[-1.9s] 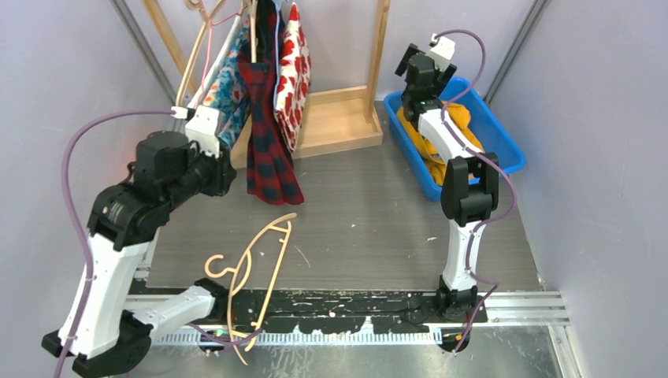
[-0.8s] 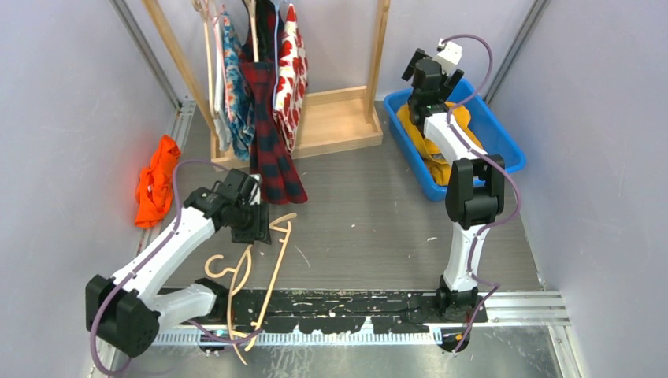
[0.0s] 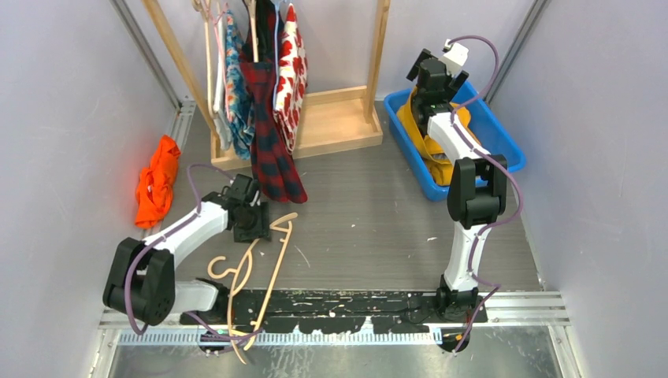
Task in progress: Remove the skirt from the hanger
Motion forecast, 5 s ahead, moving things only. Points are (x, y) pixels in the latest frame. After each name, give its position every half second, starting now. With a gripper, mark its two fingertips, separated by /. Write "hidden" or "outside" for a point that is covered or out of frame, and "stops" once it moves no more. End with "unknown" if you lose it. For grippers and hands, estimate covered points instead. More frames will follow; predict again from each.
thin peach notched hanger: (256, 282) (256, 282) (268, 272) (275, 261) (293, 250) (311, 238) (317, 237) (315, 241) (313, 246) (312, 251) (319, 232)
beige rounded hanger: (211, 65) (209, 65) (209, 65) (210, 63) (211, 55) (212, 47) stops
red and black plaid garment: (269, 115) (270, 114) (271, 113) (276, 110) (287, 99) (297, 88) (296, 84) (290, 84) stops
blue floral garment: (237, 90) (237, 90) (237, 90) (239, 88) (241, 82) (244, 77) (244, 77) (243, 79) stops
robot's left gripper: (252, 241)/(268, 239) (253, 240)/(269, 239) (268, 234)/(269, 234) (282, 202)/(282, 202) (313, 170)/(313, 170) (326, 164)/(327, 164) (312, 206)/(313, 206) (311, 202)/(311, 202) (328, 164)/(328, 164) (314, 207)/(315, 207) (320, 176)/(321, 176)
robot's right gripper: (424, 68)/(449, 82) (428, 68)/(453, 83) (435, 70)/(460, 85) (433, 73)/(457, 89) (428, 79)/(453, 93) (398, 81)/(425, 89) (331, 130)/(356, 128) (341, 156)/(366, 149) (342, 154)/(367, 145) (348, 135)/(374, 128) (352, 134)/(381, 126)

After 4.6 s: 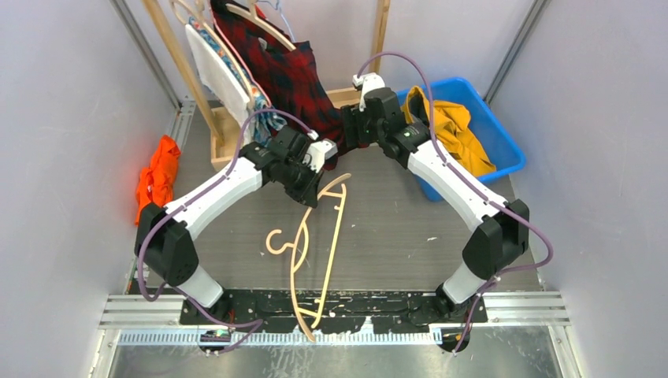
thin peach notched hanger: (312, 252) (322, 225) (331, 197) (329, 181) (327, 178) (327, 179) (327, 180) (327, 178) (327, 176) (332, 172) (334, 167)
white skirt: (218, 76) (216, 76) (214, 75) (214, 77) (215, 79) (216, 79) (217, 79) (215, 80) (213, 80) (217, 91) (225, 102)
red and black plaid garment: (292, 81) (292, 89) (292, 96) (286, 84) (277, 71) (278, 72) (280, 73) (279, 76) (278, 79) (277, 92) (276, 104)
blue floral garment: (243, 81) (241, 81) (238, 81) (237, 81) (236, 81) (236, 81) (236, 81) (238, 85) (240, 89) (241, 96) (244, 102)
white garment with red flowers: hidden hidden hidden hidden (282, 54) (282, 54) (282, 54) (282, 56) (282, 58) (286, 65) (291, 71)
robot's left gripper: (314, 204)/(315, 204) (325, 161)/(325, 162) (330, 150)/(330, 150) (324, 127)/(325, 127) (322, 133)/(323, 133) (323, 136)/(323, 136) (323, 136)/(323, 136) (322, 134)/(323, 134) (310, 133)/(314, 135) (302, 130)/(320, 146) (315, 80)/(335, 102)
robot's right gripper: (348, 133)/(374, 125) (359, 133)/(389, 125) (390, 100)/(427, 96) (358, 132)/(388, 122) (319, 171)/(343, 156) (307, 202)/(329, 187) (309, 221)/(329, 207) (308, 219)/(312, 217) (328, 223)/(329, 222) (344, 214)/(346, 212) (342, 210)/(343, 208)

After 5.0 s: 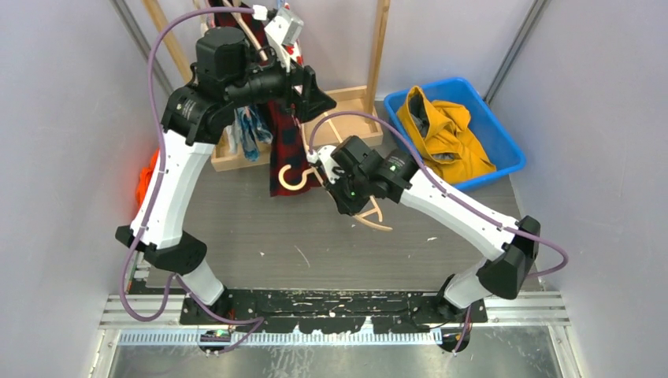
thin peach notched hanger: (334, 167) (333, 126) (332, 85) (331, 63) (331, 40) (330, 32) (331, 31) (330, 31) (327, 31) stops
robot's left gripper: (315, 80)/(335, 101) (296, 78)/(321, 100) (190, 72)/(234, 95) (183, 76)/(229, 96) (192, 79)/(235, 100) (197, 80)/(239, 100) (199, 84)/(240, 104) (194, 90)/(235, 110) (195, 97)/(236, 116) (204, 101)/(243, 118) (174, 87)/(217, 87)
robot's right gripper: (342, 209)/(343, 208) (341, 179)/(342, 178) (339, 134)/(341, 133) (324, 95)/(325, 94) (321, 42)/(321, 42) (319, 40)/(319, 40) (325, 28)/(324, 29) (329, 36)/(328, 38) (329, 46)/(332, 65) (393, 75)/(427, 75) (423, 82)/(458, 79)

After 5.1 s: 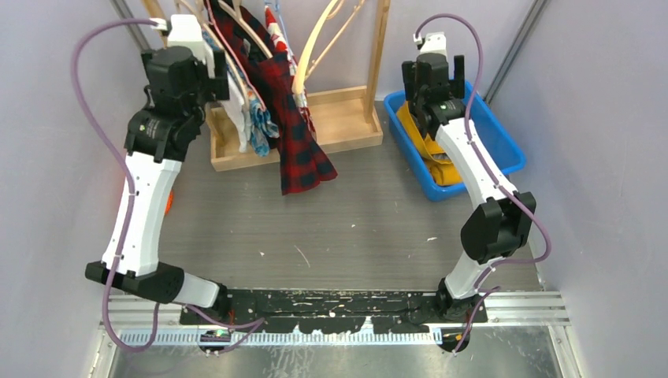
beige rounded hanger: (214, 52) (214, 53) (215, 53) (204, 60) (200, 63) (200, 63) (198, 62) (198, 60) (202, 60) (199, 67) (197, 96)
white skirt: (230, 94) (230, 94) (230, 94) (214, 96) (210, 95) (211, 94) (207, 93) (210, 88) (217, 88) (215, 98) (213, 135)
blue floral garment: (248, 100) (248, 100) (248, 100) (242, 97) (241, 95) stops
robot's left gripper: (171, 78)/(214, 76) (190, 43)/(230, 34) (187, 51)/(224, 38) (161, 64)/(198, 51) (175, 58)/(212, 51) (169, 42)/(207, 39) (158, 31)/(196, 27) (178, 25)/(178, 25) (191, 19)/(191, 19) (189, 28)/(189, 28) (186, 70)/(187, 70)
robot's right gripper: (421, 85)/(455, 82) (417, 112)/(448, 108) (431, 111)/(463, 110) (430, 114)/(461, 114) (429, 112)/(460, 113) (431, 109)/(462, 109) (431, 107)/(463, 107) (432, 104)/(464, 105) (431, 104)/(463, 104) (430, 104)/(461, 104) (422, 106)/(452, 105)

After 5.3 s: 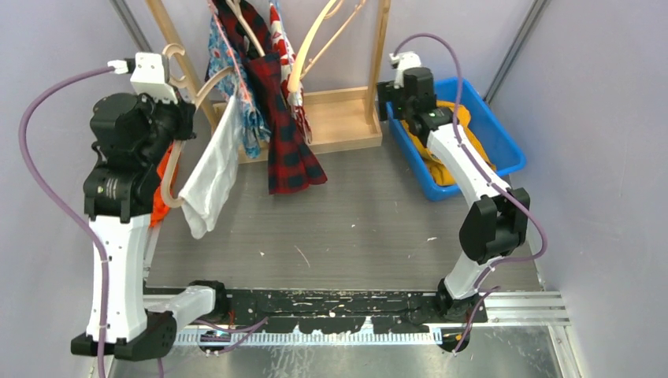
beige rounded hanger: (195, 127) (204, 148) (212, 165) (211, 164) (211, 163) (210, 160) (210, 158) (208, 152) (207, 151) (208, 152) (212, 156)
white skirt: (212, 173) (221, 192) (227, 207) (227, 207) (226, 206) (226, 203) (225, 200) (224, 196) (224, 195) (224, 196) (231, 197)
robot's left gripper: (192, 104)/(192, 104) (204, 137)/(204, 137) (215, 143)/(215, 143) (215, 142)/(215, 142) (212, 143)/(212, 143) (211, 143)/(211, 143) (208, 135)/(208, 135) stops
robot's right gripper: (383, 108)/(411, 101) (303, 136)/(324, 121) (274, 167)/(291, 152) (265, 174)/(280, 160) (268, 167)/(268, 167) (290, 155)/(295, 151) (273, 169)/(281, 161) (267, 165)/(275, 157) (272, 158)/(280, 150) (263, 159)/(270, 152) (272, 162)/(272, 162)

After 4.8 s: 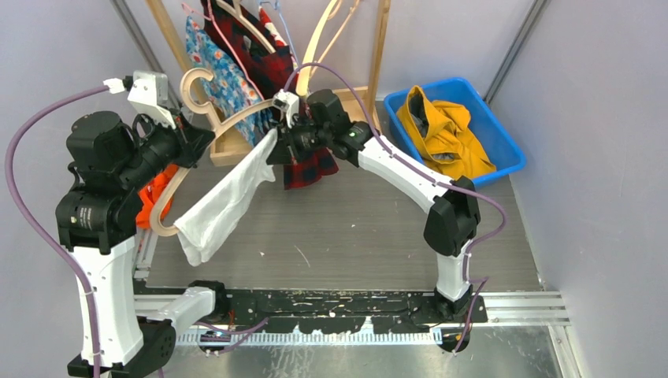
thin peach notched hanger: (327, 31) (327, 31) (327, 31) (337, 31) (340, 29) (343, 27) (345, 27) (346, 27) stops
beige rounded hanger: (209, 154) (220, 161) (230, 168) (260, 148) (313, 197) (354, 235) (352, 240) (350, 245) stops
white skirt: (224, 198) (246, 194) (271, 177) (313, 121) (343, 121) (369, 121) (388, 124) (406, 127) (424, 135) (437, 147) (442, 154)
robot's left gripper: (211, 131)/(212, 131) (208, 137)/(208, 137) (211, 154)/(211, 154) (220, 151)/(220, 151) (223, 150)/(223, 150) (249, 164)/(250, 164) (303, 182)/(312, 192) (312, 188)/(319, 198) (312, 196)/(319, 205) (313, 197)/(320, 206) (315, 209)/(321, 218)
robot's right gripper: (267, 162)/(267, 162) (295, 145)/(295, 145) (318, 127)/(319, 127) (381, 64)/(381, 64) (441, 38)/(441, 38) (418, 39)/(418, 39) (444, 27)/(445, 27) (463, 71)/(463, 71) (468, 124)/(468, 124) (492, 132)/(492, 132) (458, 116)/(485, 132)

